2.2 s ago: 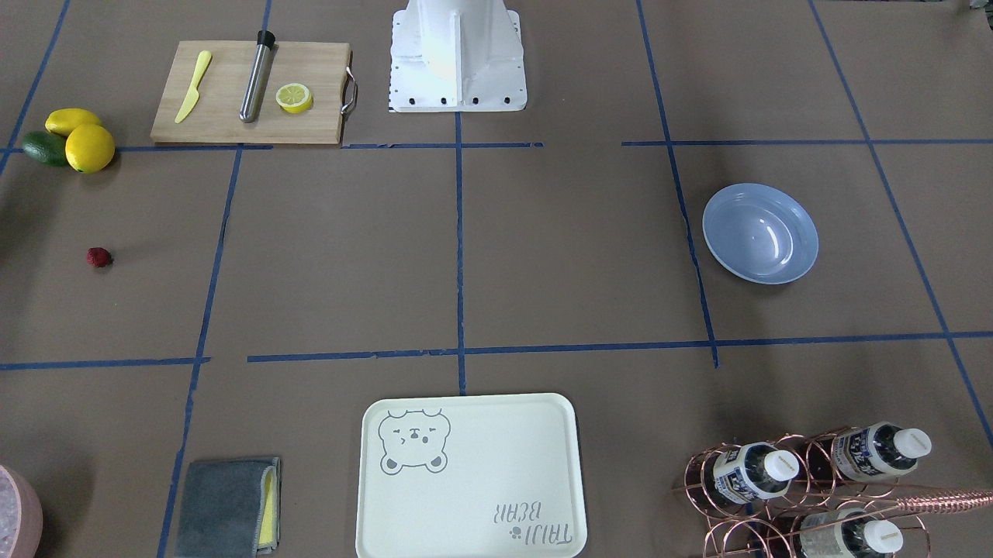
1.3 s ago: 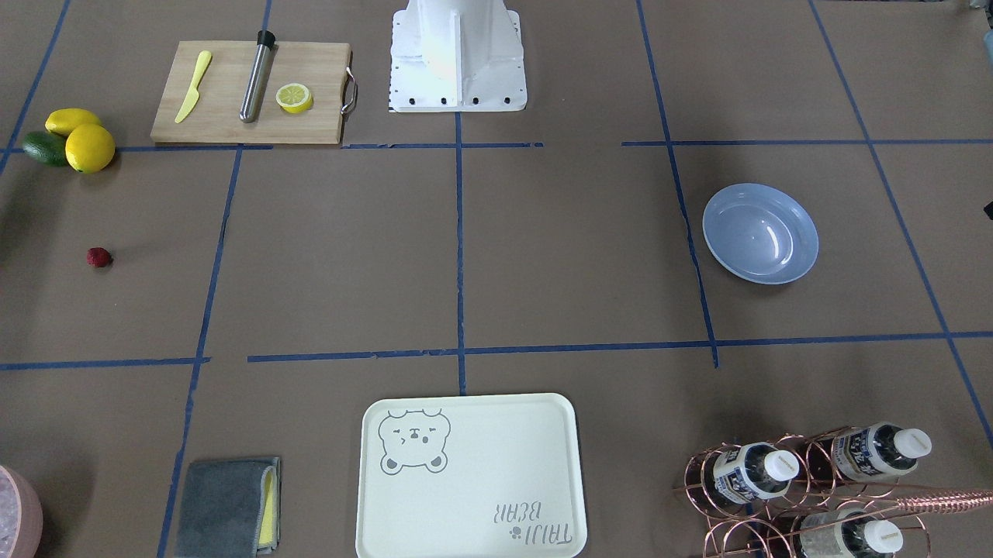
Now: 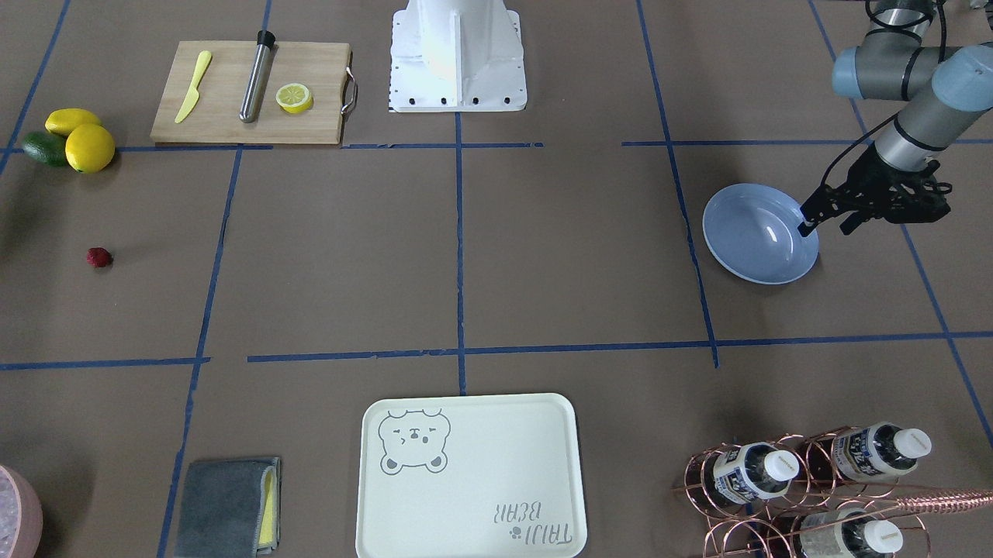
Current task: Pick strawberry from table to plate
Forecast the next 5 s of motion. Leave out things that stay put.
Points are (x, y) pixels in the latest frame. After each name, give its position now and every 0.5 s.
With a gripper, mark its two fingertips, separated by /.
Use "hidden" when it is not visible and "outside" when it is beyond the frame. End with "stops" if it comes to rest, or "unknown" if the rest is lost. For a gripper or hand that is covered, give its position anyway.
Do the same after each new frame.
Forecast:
light blue plate: (760, 234) (760, 234) (761, 234) (762, 234) (763, 234) (706, 245) (643, 256) (580, 268) (530, 255) (481, 241) (462, 236)
robot's left gripper: (842, 231)/(802, 232) (829, 234)/(797, 235) (820, 236)/(802, 236) (816, 236)/(805, 236) (813, 236)/(804, 236) (802, 223)/(799, 223) (776, 242)/(773, 242) (646, 248)/(644, 249) (538, 223)/(536, 224) (518, 215)/(516, 215) (529, 209)/(504, 213)

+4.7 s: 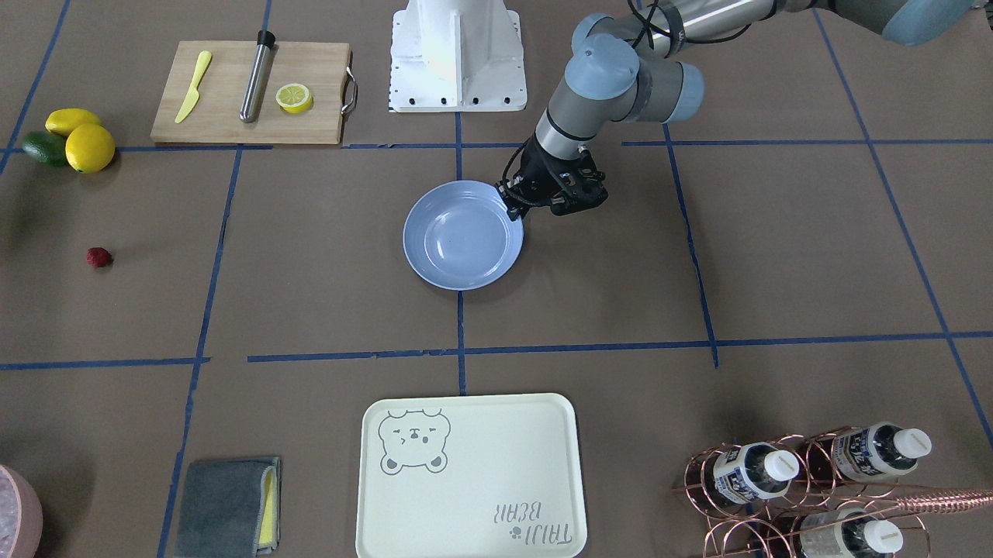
small red strawberry: (99, 257) (99, 257) (99, 257) (99, 257) (99, 257) (99, 257) (99, 257) (118, 264) (160, 275) (276, 261) (391, 247)
robot's left gripper: (518, 213)/(513, 214) (540, 207)/(503, 212) (587, 212)/(536, 215) (657, 222)/(599, 220) (710, 230)/(648, 229) (714, 231)/(652, 230) (714, 231)/(652, 230) (740, 235)/(677, 235) (834, 250)/(764, 247) (975, 260)/(895, 254) outside/(952, 245)
robot's right gripper: outside outside outside (93, 257)/(36, 261) (120, 257)/(66, 261) (125, 259)/(82, 262) (118, 260)/(90, 262) (117, 261)/(98, 263) (171, 281)/(151, 284) (318, 265)/(298, 267) (418, 246)/(399, 249)

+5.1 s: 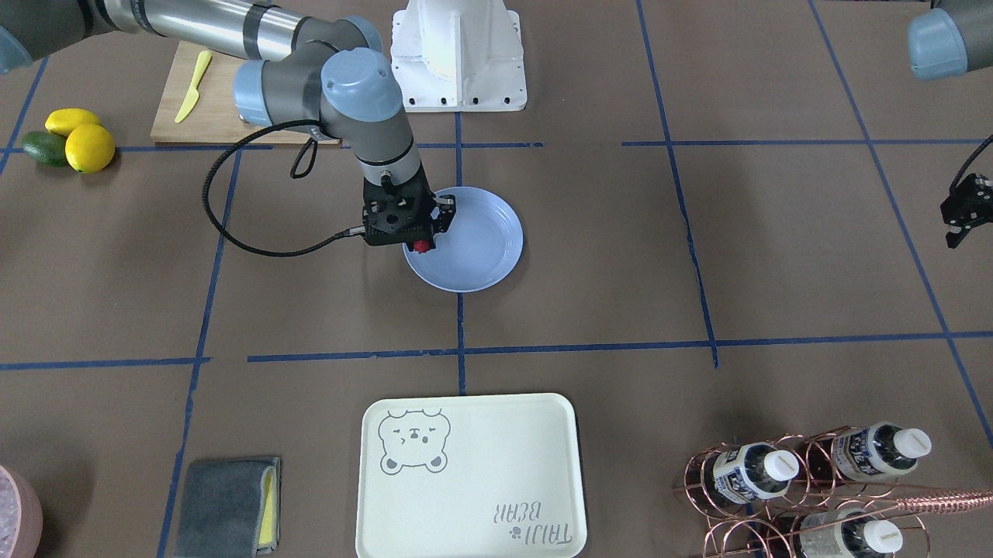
small red strawberry: (419, 243) (448, 245) (463, 246) stops
robot's left gripper: outside/(953, 243) outside/(960, 242) outside/(962, 244) outside/(965, 243) outside/(978, 239) outside/(980, 230) outside/(981, 220) outside/(991, 215) outside outside outside
robot's right gripper: (432, 248)/(414, 250) (469, 251)/(451, 253) (473, 249)/(455, 251) (485, 242)/(438, 246) (405, 259)/(346, 261) (180, 277)/(110, 288) outside outside outside outside outside

